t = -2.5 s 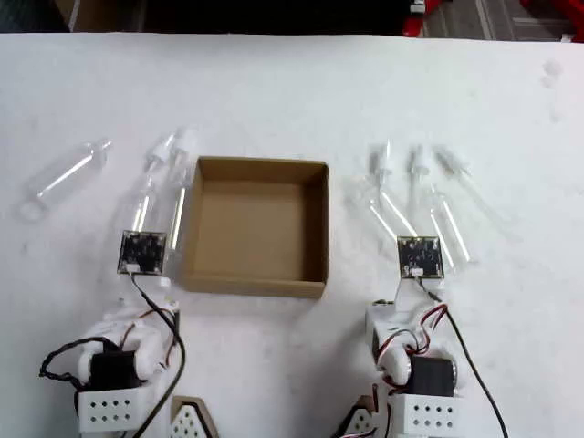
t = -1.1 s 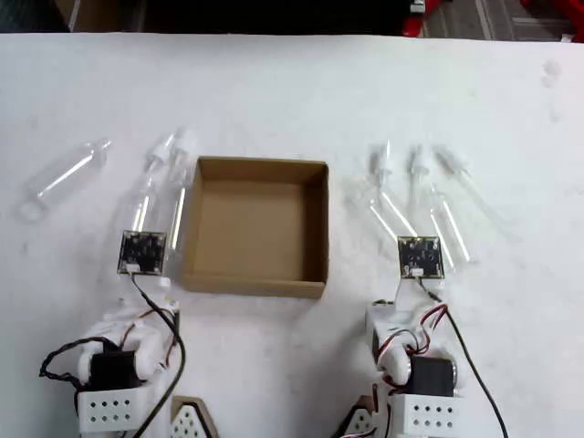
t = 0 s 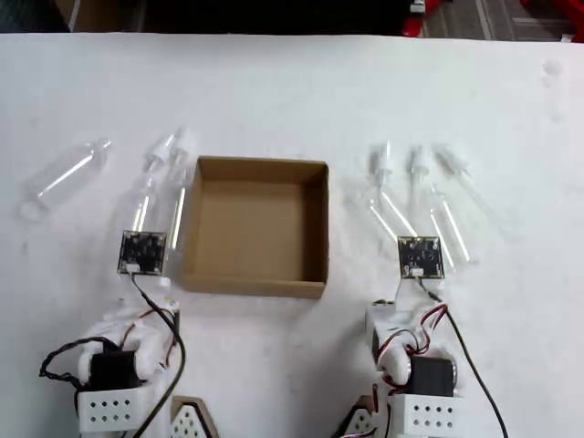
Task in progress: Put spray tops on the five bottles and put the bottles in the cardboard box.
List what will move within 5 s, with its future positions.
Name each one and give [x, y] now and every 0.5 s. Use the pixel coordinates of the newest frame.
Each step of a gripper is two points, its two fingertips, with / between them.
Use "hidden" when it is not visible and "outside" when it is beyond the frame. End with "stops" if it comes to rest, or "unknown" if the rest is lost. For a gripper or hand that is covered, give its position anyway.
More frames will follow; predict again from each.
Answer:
left gripper: [149, 257]/[156, 257] [149, 257]/[156, 257] [149, 257]/[156, 257] [149, 257]/[156, 257] [149, 257]/[156, 257] [149, 257]/[156, 257] [149, 257]/[156, 257] [149, 257]/[156, 257] [149, 257]/[156, 257] [121, 249]/[129, 248] [75, 234]/[83, 232]

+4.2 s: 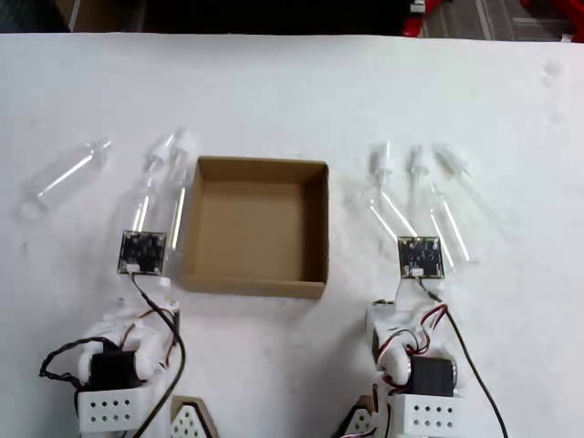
left gripper: [149, 257]/[156, 257] [103, 243]/[110, 242] [57, 228]/[65, 226] [35, 239]/[43, 238] [30, 266]/[37, 269] [22, 258]/[28, 264] [11, 201]/[19, 207] [18, 165]/[27, 172] [42, 156]/[57, 168] [65, 147]/[87, 163] [78, 148]/[102, 166]

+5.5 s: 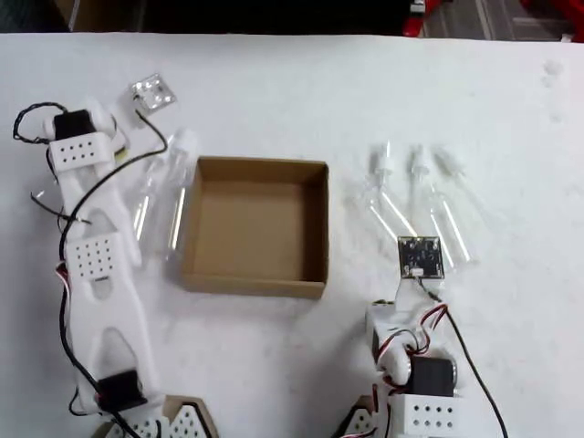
clear plastic bottle: [67, 176] [67, 176] [65, 175] [59, 171] [54, 164] [44, 148] hidden [31, 94] [98, 160] [195, 161] [214, 166]
left gripper: [82, 155]/[109, 174] [78, 155]/[106, 176] [74, 155]/[101, 177] [69, 152]/[92, 174] [68, 141]/[84, 159] [53, 99]/[75, 118] [16, 19]/[37, 28] [13, 26]/[28, 26] [88, 117]/[126, 120] [189, 124]/[218, 130] [209, 128]/[232, 131]

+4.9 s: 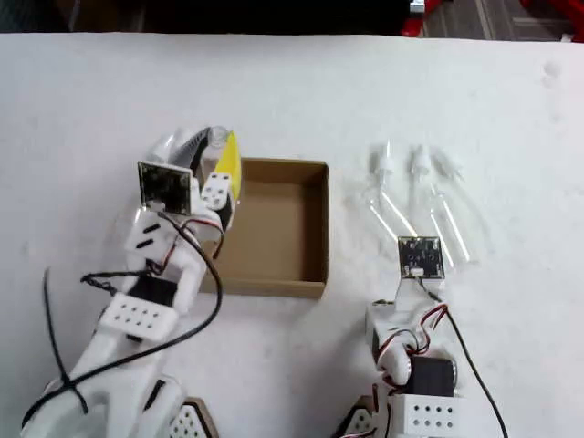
clear plastic bottle: [214, 165] [214, 167] [214, 170] [217, 172] [221, 174] [229, 177] [224, 180] stops
left gripper: [209, 128]/[233, 130] [207, 130]/[229, 131] [207, 134]/[228, 135] [209, 134]/[235, 135] [202, 133]/[258, 142] [170, 123]/[223, 127] [120, 140]/[183, 143] [102, 151]/[157, 153] [119, 167]/[166, 166] [121, 187]/[163, 186] [123, 195]/[163, 194]

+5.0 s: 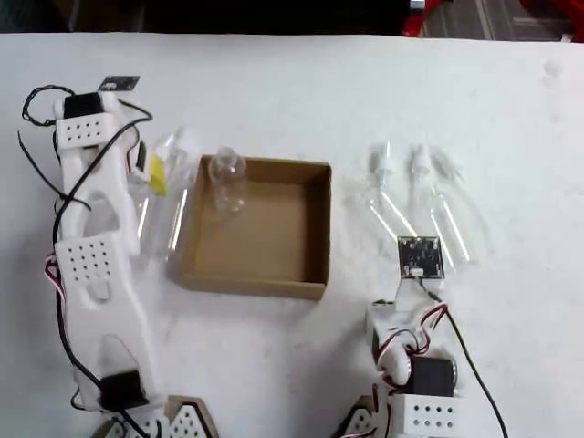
clear plastic bottle: [138, 226] [131, 218] [129, 210] [147, 203] [165, 196] [182, 195] [197, 223] [202, 240] [203, 249] stops
left gripper: [123, 195]/[163, 194] [118, 185]/[150, 183] [118, 175]/[144, 173] [139, 168]/[164, 169] [159, 161]/[185, 164] [178, 162]/[204, 166] [192, 192]/[215, 196] [193, 215]/[216, 216] [193, 226]/[238, 235] [162, 209]/[219, 216] [110, 173]/[134, 171]

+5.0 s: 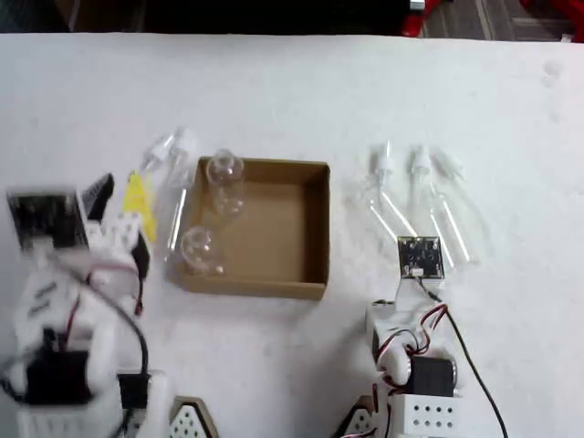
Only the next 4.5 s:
clear plastic bottle: [226, 183] [226, 183] [226, 183] [226, 183] [226, 183] [227, 183] [228, 183] [228, 183] [228, 183] [246, 183]
clear plastic bottle: [176, 214] [176, 214] [176, 214] [176, 214] [175, 219] [174, 224] [174, 231] [174, 235] stops
open cardboard box: [258, 228] [258, 228] [258, 228] [258, 228] [258, 228] [259, 228] [260, 228] [260, 228] [260, 228] [269, 232]
left gripper: [110, 173]/[134, 171] [132, 151]/[175, 150] [141, 158]/[181, 159] [151, 166]/[186, 168] [154, 171]/[189, 173] [157, 176]/[192, 178] [159, 180]/[189, 182] [159, 174]/[173, 175] [157, 175]/[176, 176] [158, 193]/[196, 195]

